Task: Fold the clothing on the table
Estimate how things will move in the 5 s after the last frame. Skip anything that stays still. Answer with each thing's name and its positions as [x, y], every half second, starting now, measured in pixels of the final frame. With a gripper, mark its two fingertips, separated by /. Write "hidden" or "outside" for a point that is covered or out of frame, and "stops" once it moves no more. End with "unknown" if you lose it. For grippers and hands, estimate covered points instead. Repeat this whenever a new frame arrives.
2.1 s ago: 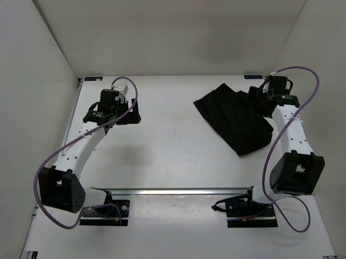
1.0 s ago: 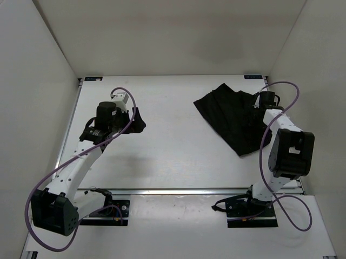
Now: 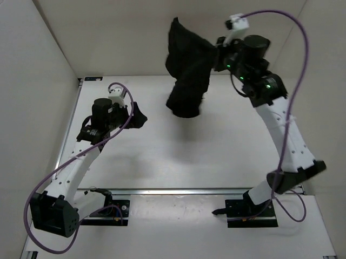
black pleated skirt: [189, 69] [194, 132] [187, 144] [180, 143] [180, 143] [179, 140] [178, 138] [178, 137] stops
robot's left gripper: [130, 117]/[147, 118] [134, 118]/[150, 120] [164, 147]/[178, 149] [173, 155]/[181, 156] [168, 158]/[168, 158] [153, 154]/[153, 154] [143, 131]/[143, 131] [143, 130]/[157, 129] [157, 162]/[167, 158] [158, 160]/[162, 158] [148, 149]/[148, 149]
robot's right gripper: [209, 53]/[209, 53] [226, 130]/[226, 130] [204, 127]/[204, 127] [220, 128]/[235, 130] [209, 136]/[216, 135] [212, 128]/[212, 128] [214, 138]/[214, 138] [211, 139]/[225, 141] [214, 132]/[225, 133] [212, 130]/[212, 130] [215, 134]/[215, 134]

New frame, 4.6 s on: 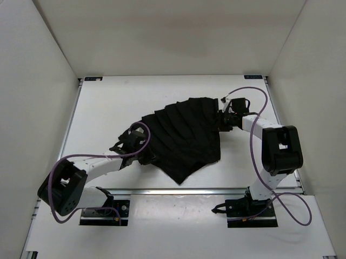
black pleated skirt: [177, 137] [179, 134] [181, 133] [181, 133] [181, 131] [180, 129] [180, 131] [180, 131] [180, 127] stops
robot's left gripper: [158, 160]/[159, 158] [145, 147]/[146, 147] [138, 139]/[150, 134] [148, 151]/[157, 146] [155, 150]/[155, 150] [150, 141]/[150, 141] [142, 152]/[154, 147] [147, 162]/[156, 157] [148, 158]/[149, 158] [150, 146]/[151, 145] [150, 149]/[151, 149]
robot's right gripper: [212, 130]/[212, 130] [215, 135]/[215, 135] [209, 139]/[221, 141] [209, 141]/[219, 144] [207, 144]/[207, 144] [214, 139]/[215, 140] [202, 146]/[211, 148] [197, 154]/[204, 155] [200, 153]/[200, 153] [206, 138]/[207, 139] [201, 153]/[206, 153]

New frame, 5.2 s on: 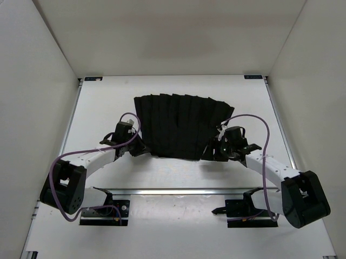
black pleated skirt: [180, 125] [179, 125] [162, 121] [158, 121] [159, 121] [159, 121] [159, 121] [158, 122] [159, 122] [165, 125] [165, 126]
robot's left gripper: [150, 150]/[151, 150] [150, 152]/[150, 151] [149, 153]/[150, 153] [148, 157]/[149, 157] [148, 157]/[149, 157] [147, 158]/[148, 158] [147, 158]/[148, 157] [147, 158]/[148, 157] [144, 158]/[144, 157] stops
robot's right gripper: [202, 158]/[209, 158] [199, 153]/[201, 153] [182, 116]/[182, 116] [166, 133]/[174, 132] [177, 127]/[187, 124] [176, 141]/[185, 137] [171, 140]/[180, 135] [174, 131]/[174, 131] [192, 122]/[192, 122] [206, 151]/[214, 149] [201, 149]/[210, 149]

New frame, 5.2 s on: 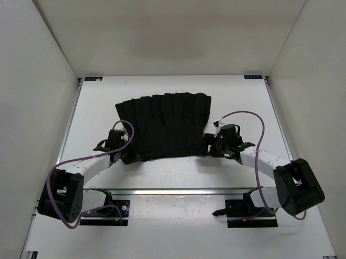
black pleated skirt: [165, 126] [168, 121] [172, 113] [176, 117] [179, 126] [178, 115] [178, 62] [178, 132] [180, 122] [183, 111] [180, 128]
robot's left gripper: [142, 159]/[142, 158] [142, 159]/[142, 159] [142, 151]/[143, 151] [140, 54]/[142, 54] [139, 150]/[140, 150] [145, 108]/[146, 108] [139, 82]/[141, 82] [139, 143]/[140, 143] [145, 120]/[146, 119] [146, 85]/[147, 85] [140, 141]/[141, 141]
robot's right gripper: [198, 153]/[206, 153] [199, 150]/[201, 150] [204, 145]/[204, 145] [221, 54]/[221, 54] [210, 145]/[210, 145] [215, 99]/[215, 99] [223, 85]/[223, 85] [214, 145]/[214, 145] [214, 114]/[214, 114] [223, 87]/[223, 87] [214, 142]/[214, 142]

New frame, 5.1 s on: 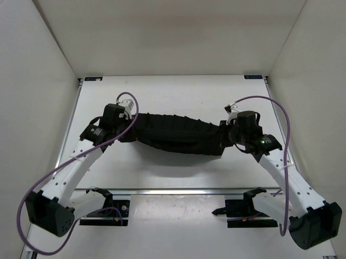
black pleated skirt: [178, 134] [176, 131] [176, 130] [176, 129] [179, 130] [182, 130] [182, 127] [184, 122] [184, 120] [181, 125] [175, 125]
robot's left gripper: [137, 137]/[139, 137] [141, 119]/[145, 119] [130, 120]/[146, 119] [139, 133]/[140, 133] [140, 137]/[140, 137] [148, 140]/[148, 140] [149, 141]/[149, 141] [151, 141]/[151, 141] [172, 139]/[172, 139] [173, 143]/[173, 143] [162, 134]/[162, 134]
robot's right gripper: [212, 140]/[212, 140] [206, 125]/[208, 125] [202, 127]/[213, 128] [201, 136]/[205, 136] [216, 139]/[219, 139] [211, 144]/[226, 146] [217, 138]/[226, 140] [219, 131]/[219, 131] [191, 105]/[191, 105] [174, 126]/[175, 126] [181, 106]/[182, 105]

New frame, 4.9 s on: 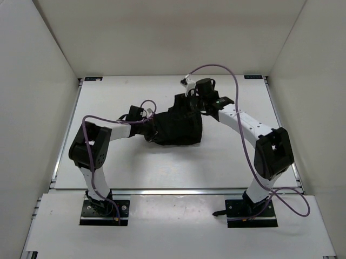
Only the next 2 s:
black pleated skirt: [177, 124] [165, 128] stops
robot's left gripper: [167, 139]/[167, 139] [147, 121]/[154, 117] [165, 134]/[165, 134] [157, 140]/[157, 140] [129, 111]/[146, 108]
robot's right gripper: [170, 117]/[176, 115] [188, 122]/[188, 122] [176, 132]/[176, 132] [184, 134]/[184, 134] [188, 103]/[202, 101]

